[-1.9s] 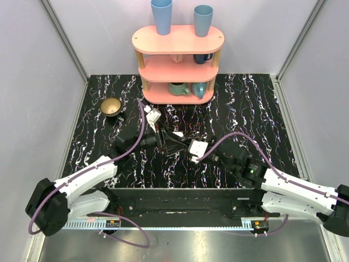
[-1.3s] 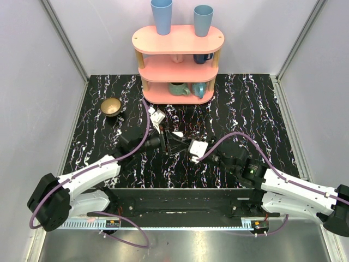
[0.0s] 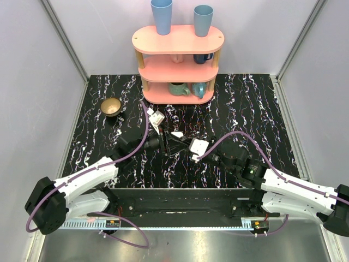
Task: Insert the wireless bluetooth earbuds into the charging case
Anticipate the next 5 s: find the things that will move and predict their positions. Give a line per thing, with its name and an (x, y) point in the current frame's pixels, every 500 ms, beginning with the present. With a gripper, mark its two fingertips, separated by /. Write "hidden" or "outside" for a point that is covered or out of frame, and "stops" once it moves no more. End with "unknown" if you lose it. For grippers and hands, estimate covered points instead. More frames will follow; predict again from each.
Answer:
black charging case: (185, 143) (185, 143) (180, 141) (162, 137) stops
left gripper: (188, 142)/(187, 147) (188, 142)/(187, 147) (183, 140)/(183, 145) (164, 135)/(166, 141) stops
right gripper: (181, 138)/(179, 145) (181, 138)/(179, 145) (182, 138)/(179, 147) (176, 134)/(176, 137) (168, 132)/(169, 135) (166, 133)/(167, 136) (164, 134)/(165, 137) (163, 134)/(164, 137) (164, 133)/(165, 136) (164, 136)/(165, 139) (167, 136)/(167, 139)

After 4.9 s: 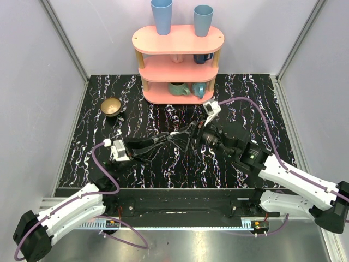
right gripper: (167, 135)/(167, 138) (166, 141)/(167, 143) (166, 139)/(167, 142) (166, 137)/(167, 139) (177, 129)/(178, 132) (197, 129)/(197, 132) (214, 134)/(215, 140) (215, 131)/(215, 137) stops

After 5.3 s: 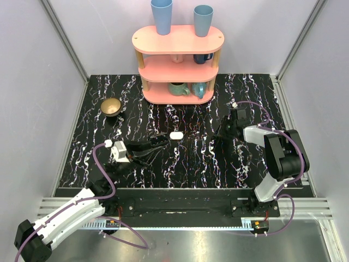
right gripper: (214, 134)/(213, 137) (214, 134)/(214, 137) (213, 134)/(213, 137) (213, 135)/(213, 138) (213, 135)/(213, 138) (212, 137)/(212, 140) (211, 138)/(211, 141) (211, 136)/(213, 141) (212, 136)/(214, 141) stops

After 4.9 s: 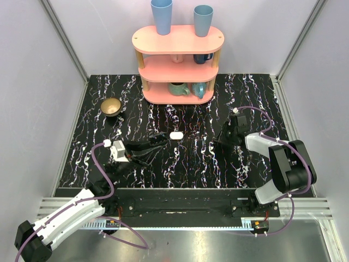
black charging case: (158, 139) (158, 139) (158, 139) (158, 139) (164, 145) (170, 150) (174, 154) (174, 155) (173, 155) (173, 155) (170, 149)
black earbud: (214, 141) (214, 141) (211, 136) (207, 127) (202, 135) (196, 144) (186, 153) (182, 155) (179, 156) (177, 156) hidden
left gripper: (161, 140)/(164, 146) (160, 140)/(163, 146) (161, 140)/(163, 146) (161, 140)/(164, 146) (166, 146)/(168, 152) (172, 151)/(172, 158) (175, 155)/(175, 162) (175, 156)/(175, 163) (175, 156)/(175, 163) (175, 156)/(175, 163) (172, 151)/(173, 158)
right gripper: (214, 139)/(215, 143) (213, 140)/(214, 143) (210, 135)/(211, 137) (207, 126)/(207, 128) (201, 134)/(202, 136) (196, 142)/(197, 144) (187, 152)/(187, 154) (183, 154)/(183, 156) (179, 155)/(180, 157) (178, 155)/(178, 157) (178, 148)/(179, 156)

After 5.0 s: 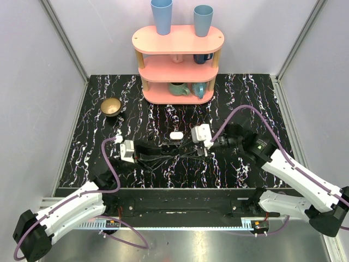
black charging case: (170, 149) (165, 145) (156, 140) (148, 138) (140, 137) (136, 140) (133, 139) (131, 138) (129, 137) stops
left gripper: (172, 150)/(172, 157) (168, 145)/(170, 152) (159, 140)/(162, 146) (152, 139)/(154, 145) (142, 139)/(145, 145) (139, 141)/(141, 147) (135, 141)/(138, 147) (133, 140)/(136, 145) (131, 139)/(135, 144) stops
right gripper: (178, 147)/(179, 156) (178, 141)/(180, 155) (187, 126)/(183, 146) (195, 108)/(182, 126) (201, 109)/(187, 115) (196, 120)/(188, 109) (191, 111)/(184, 102) (182, 112)/(174, 103) (167, 119)/(161, 115) (159, 129)/(153, 126) (155, 135)/(150, 132)

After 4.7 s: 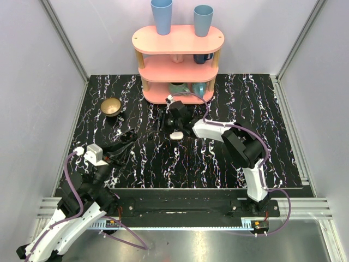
right gripper: (156, 133)/(151, 130) (154, 137)/(149, 135) (153, 139)/(149, 136) (152, 139)/(149, 137) (151, 139)/(149, 137) (151, 139)/(149, 138) (154, 141)/(150, 136) (158, 143)/(150, 135) (157, 142)/(147, 134) (152, 140)/(144, 134) (153, 141)/(146, 137)

